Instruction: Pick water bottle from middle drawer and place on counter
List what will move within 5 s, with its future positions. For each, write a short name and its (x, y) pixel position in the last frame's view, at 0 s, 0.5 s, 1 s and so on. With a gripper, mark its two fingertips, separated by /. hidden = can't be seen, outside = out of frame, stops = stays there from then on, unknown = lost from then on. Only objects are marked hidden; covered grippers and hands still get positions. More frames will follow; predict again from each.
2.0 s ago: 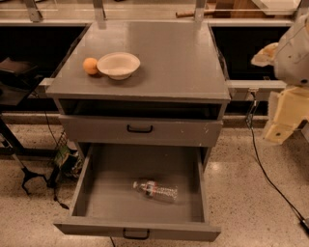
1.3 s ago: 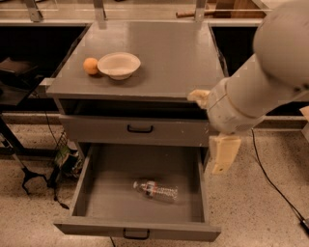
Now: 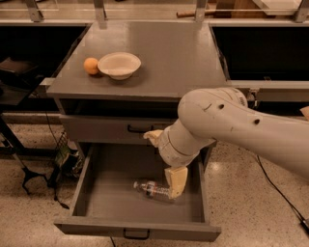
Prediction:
robot gripper: (144, 137)/(173, 198) (144, 147)/(171, 203) (145, 157)/(169, 208) (144, 159)/(164, 205) (143, 161)/(161, 204) (146, 164)/(161, 205) (148, 167)/(161, 208) (148, 169)/(161, 210) (149, 174)/(158, 205) (149, 180)/(155, 199) (148, 181)/(154, 197)

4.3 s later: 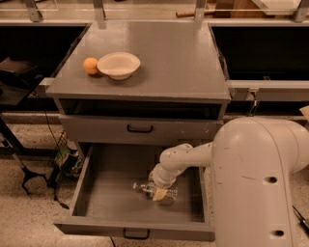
clear plastic water bottle: (156, 191) (156, 189) (154, 189) (157, 183) (162, 166) (171, 142) (182, 110) (185, 79) (185, 55) (180, 58) (181, 73)
robot gripper: (149, 179)/(155, 200) (149, 182)/(154, 198) (148, 181)/(153, 196) (149, 176)/(156, 191) (153, 159)/(161, 175) (159, 133)/(169, 151) (168, 101)/(180, 120) (171, 70)/(183, 90) (170, 47)/(182, 67) (168, 51)/(177, 68) (170, 65)/(178, 81)

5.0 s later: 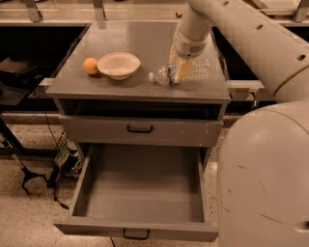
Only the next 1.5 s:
robot gripper: (170, 65)/(178, 81) (168, 59)/(182, 85) (166, 54)/(186, 90) (165, 50)/(189, 93)

